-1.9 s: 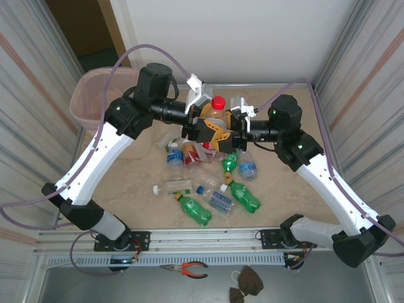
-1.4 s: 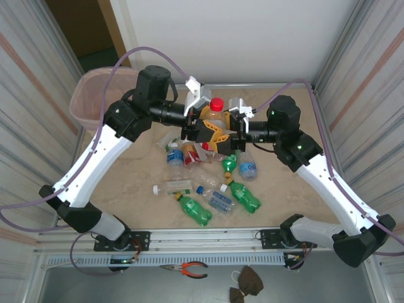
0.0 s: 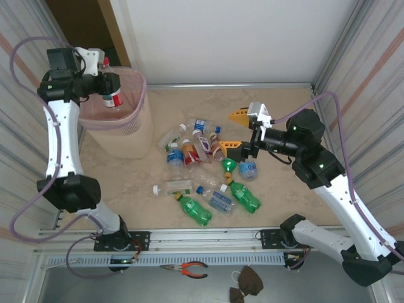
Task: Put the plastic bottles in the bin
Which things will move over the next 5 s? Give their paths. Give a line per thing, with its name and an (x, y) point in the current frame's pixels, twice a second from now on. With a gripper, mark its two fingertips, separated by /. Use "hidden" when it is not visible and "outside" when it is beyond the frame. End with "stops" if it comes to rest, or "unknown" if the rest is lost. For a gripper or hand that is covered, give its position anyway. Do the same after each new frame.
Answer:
red-capped clear bottle: (110, 86) (128, 101) (136, 109) hidden hidden hidden hidden hidden hidden hidden hidden
robot's left gripper: (107, 79)/(119, 80) (131, 100)/(138, 99) (144, 121)/(152, 120) (137, 127)/(148, 127) (130, 124)/(145, 123) (123, 107)/(137, 106) (121, 99)/(135, 100) stops
robot's right gripper: (221, 142)/(229, 118) (219, 143)/(228, 120) (219, 143)/(228, 120) (219, 143)/(228, 120) (218, 138)/(230, 118) (217, 131)/(233, 119) (232, 137)/(250, 136) (239, 164)/(259, 164) (240, 170)/(260, 170) (241, 169)/(259, 169) (248, 166)/(265, 168)

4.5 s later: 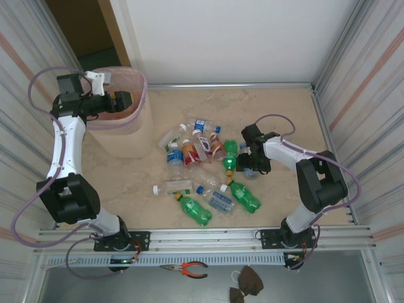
water bottle with light blue cap: (249, 162) (252, 161) (255, 159) (256, 157) (258, 156) (259, 155) (251, 129) (235, 121) (231, 119) (230, 117) (215, 105)
robot's left gripper: (120, 97)/(133, 97) (120, 97)/(133, 97) (120, 98)/(133, 98) (121, 99)/(133, 98) (122, 100)/(134, 99) (123, 100)/(134, 99) (132, 93)/(144, 94) (185, 100)/(197, 108) (216, 109)/(231, 119) (227, 115)/(238, 122) (226, 113)/(236, 119)
robot's right gripper: (242, 169)/(259, 169) (248, 166)/(265, 169) (245, 170)/(263, 171) (248, 165)/(267, 169) (249, 164)/(267, 167) (252, 162)/(267, 164) (248, 144)/(263, 144) (227, 138)/(240, 129) (223, 135)/(236, 126) (223, 134)/(236, 124) (221, 134)/(238, 121)

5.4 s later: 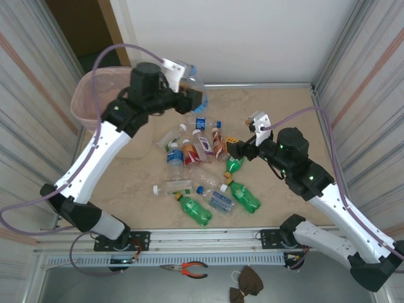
water bottle with light blue cap: (194, 88) (131, 87) hidden hidden hidden hidden hidden (117, 112) stops
robot's left gripper: (192, 89)/(203, 94) (110, 73)/(126, 76) (102, 98)/(116, 101) (111, 123)/(124, 125) (117, 122)/(129, 123) (115, 104)/(128, 104) (117, 103)/(130, 104) (112, 100)/(124, 100) stops
robot's right gripper: (227, 137)/(246, 123) (227, 138)/(245, 124) (223, 138)/(240, 125) (222, 138)/(239, 125) (220, 137)/(238, 125) (221, 129)/(238, 120) (218, 128)/(225, 114) (209, 123)/(212, 109) (205, 127)/(208, 114) (202, 132)/(203, 121) (201, 127)/(203, 118)

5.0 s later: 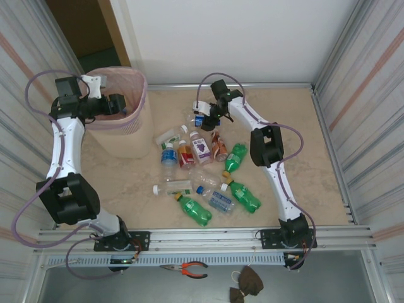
clear Pepsi bottle: (202, 121) (204, 98) (202, 108) (200, 113) (205, 109) (205, 110) (203, 109) (203, 109) (203, 108) (161, 85) (124, 77)
robot's left gripper: (114, 101)/(125, 100) (112, 98)/(124, 97) (131, 86)/(143, 88) (181, 96)/(194, 103) (189, 93)/(203, 103) (181, 93)/(196, 101) (196, 96)/(208, 104) (202, 97)/(210, 104) (200, 96)/(209, 103) (157, 76)/(170, 81) (118, 68)/(133, 71)
robot's right gripper: (201, 127)/(203, 118) (201, 105)/(206, 95) (198, 114)/(205, 108) (194, 122)/(200, 113) (198, 117)/(204, 109) (198, 117)/(206, 109) (197, 118)/(204, 108) (197, 118)/(203, 107) (196, 120)/(205, 106) (208, 125)/(218, 109) (208, 127)/(218, 111)

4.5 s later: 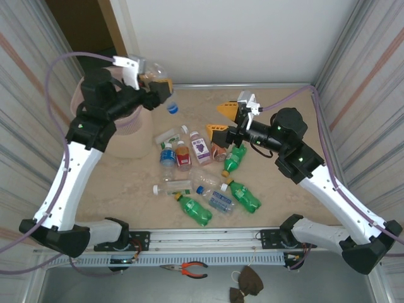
clear Pepsi bottle: (161, 85) (124, 77) (124, 93) (131, 101) (131, 100) hidden hidden hidden hidden hidden hidden
robot's left gripper: (158, 77)/(171, 82) (119, 68)/(133, 71) (121, 93)/(133, 94) (131, 116)/(142, 116) (129, 117)/(144, 116) (125, 109)/(142, 108) (119, 100)/(137, 100) (124, 106)/(140, 106) (126, 109)/(142, 110) (127, 109)/(142, 111) (126, 104)/(141, 105)
robot's right gripper: (207, 125)/(218, 109) (208, 127)/(218, 111) (207, 128)/(218, 112) (207, 130)/(218, 115) (209, 130)/(220, 114) (210, 130)/(223, 116) (217, 131)/(234, 124) (232, 147)/(250, 147) (225, 165)/(237, 169) (222, 166)/(232, 171) (225, 163)/(234, 167)

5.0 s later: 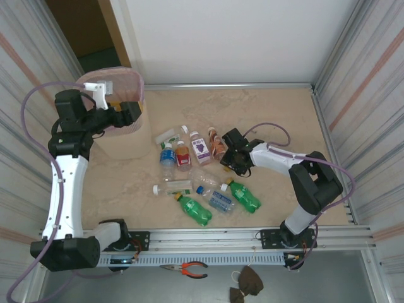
green soda bottle: (235, 155) (238, 154) (239, 153) hidden (235, 121) (225, 112) (220, 112) (219, 112) (191, 96) (134, 77) (104, 85)
robot's left gripper: (126, 104)/(141, 105) (126, 104)/(141, 104) (127, 104)/(142, 105) (128, 104)/(142, 104) (147, 100)/(159, 104) (191, 104)/(199, 114) (219, 112)/(224, 121) (221, 113)/(225, 121) (205, 102)/(211, 109) (131, 80)/(144, 84) (94, 88)/(111, 91)
robot's right gripper: (226, 163)/(234, 167) (230, 162)/(238, 166) (231, 162)/(238, 165) (232, 159)/(238, 162) (232, 143)/(238, 144) (223, 135)/(228, 131) (219, 135)/(223, 131) (219, 135)/(223, 130) (216, 137)/(227, 127) stops

